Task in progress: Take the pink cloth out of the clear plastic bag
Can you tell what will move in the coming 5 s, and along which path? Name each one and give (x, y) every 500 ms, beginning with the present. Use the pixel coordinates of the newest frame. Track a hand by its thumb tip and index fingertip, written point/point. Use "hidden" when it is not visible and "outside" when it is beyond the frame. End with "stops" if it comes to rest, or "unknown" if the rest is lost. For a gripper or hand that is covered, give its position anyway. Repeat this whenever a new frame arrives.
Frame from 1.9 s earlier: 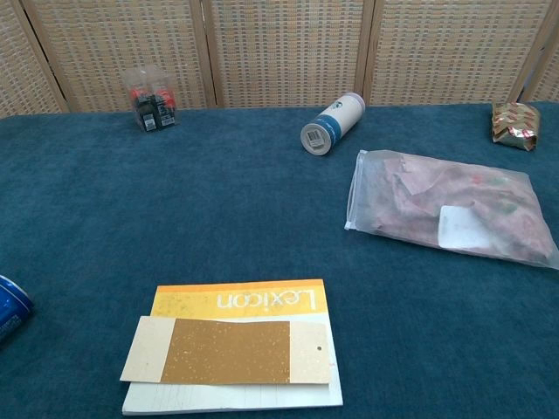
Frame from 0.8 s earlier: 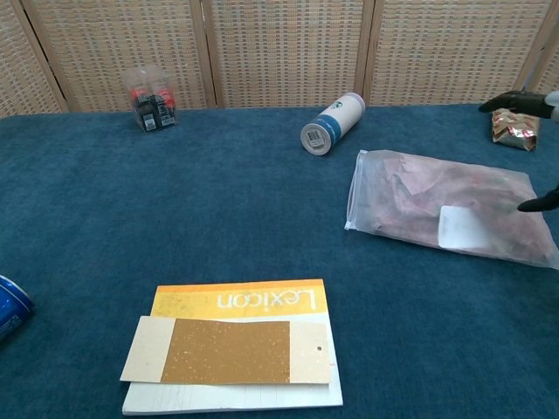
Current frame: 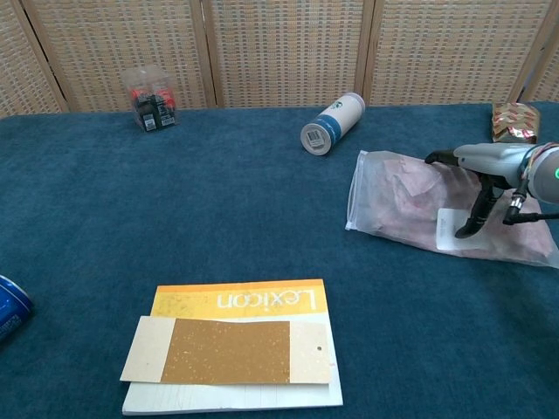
clear plastic bag: (448, 209) (454, 210) (426, 195) (307, 174) (253, 179) (252, 167) (249, 163) (245, 163) (242, 160) (249, 158) (253, 157)
pink floral cloth: (458, 209) (461, 211) (433, 195) (316, 173) (263, 178) (262, 166) (260, 162) (255, 162) (252, 159) (259, 158) (263, 157)
left robot hand: outside outside outside outside (52, 127)/(73, 76) (119, 147)/(138, 105) (151, 154)/(176, 117) (158, 153)/(192, 112) (171, 149)/(211, 109) (184, 152)/(223, 114) (188, 148)/(227, 114)
right robot hand: (456, 235)/(426, 161) (454, 230)/(425, 161) (418, 203)/(394, 144) (311, 184)/(278, 116) (260, 189)/(226, 121) (258, 177)/(232, 109) (255, 174)/(232, 106) (250, 174)/(227, 104) (244, 171)/(224, 100) (245, 166)/(225, 96) (248, 164)/(229, 94)

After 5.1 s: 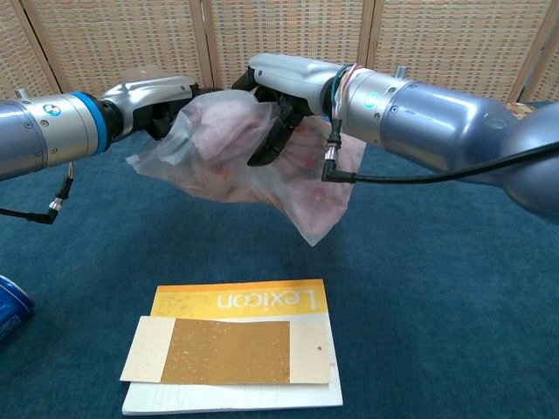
clear plastic bag: (254, 157) (265, 165) (267, 178) (271, 165) (276, 164) (273, 168) (271, 171) (270, 171) (268, 164) (274, 151) (323, 137)
pink floral cloth: (264, 156) (275, 165) (275, 177) (277, 164) (281, 162) (279, 166) (276, 170) (276, 168) (273, 160) (273, 146) (226, 127)
left robot hand: (189, 147)/(227, 113) (204, 150)/(238, 121) (218, 149)/(247, 124) (231, 126)/(256, 100) (237, 119)/(261, 95) (232, 124)/(257, 101) (230, 129)/(254, 105) (230, 127)/(254, 103) (228, 122)/(249, 97) (223, 115)/(244, 84) (163, 79)/(183, 48)
right robot hand: (248, 163)/(230, 93) (268, 168)/(250, 99) (390, 161)/(350, 79) (496, 192)/(429, 120) (491, 239)/(421, 217) (378, 264)/(338, 273) (323, 261)/(292, 276) (309, 251)/(279, 264) (305, 240)/(281, 253) (320, 223)/(306, 232) (384, 189)/(371, 197)

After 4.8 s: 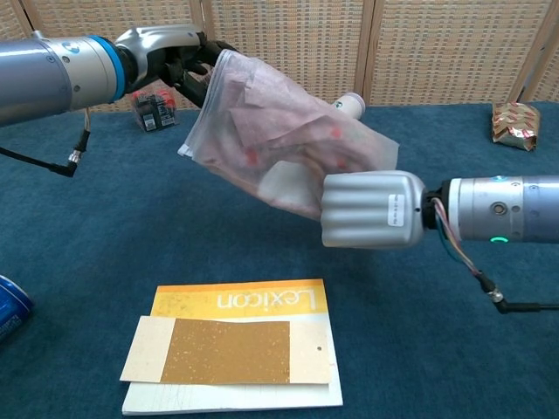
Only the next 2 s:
clear plastic bag: (286, 142) (378, 130) (409, 152) (417, 158) (423, 163)
pink floral cloth: (278, 136) (148, 113) (92, 131) (103, 158) (112, 179)
left robot hand: (220, 107)/(244, 72) (77, 37)/(92, 13) outside outside outside
right robot hand: (342, 211)/(330, 219) (445, 155)/(431, 163) (468, 159)/(455, 169) (501, 177)/(446, 139) (528, 192)/(438, 114)

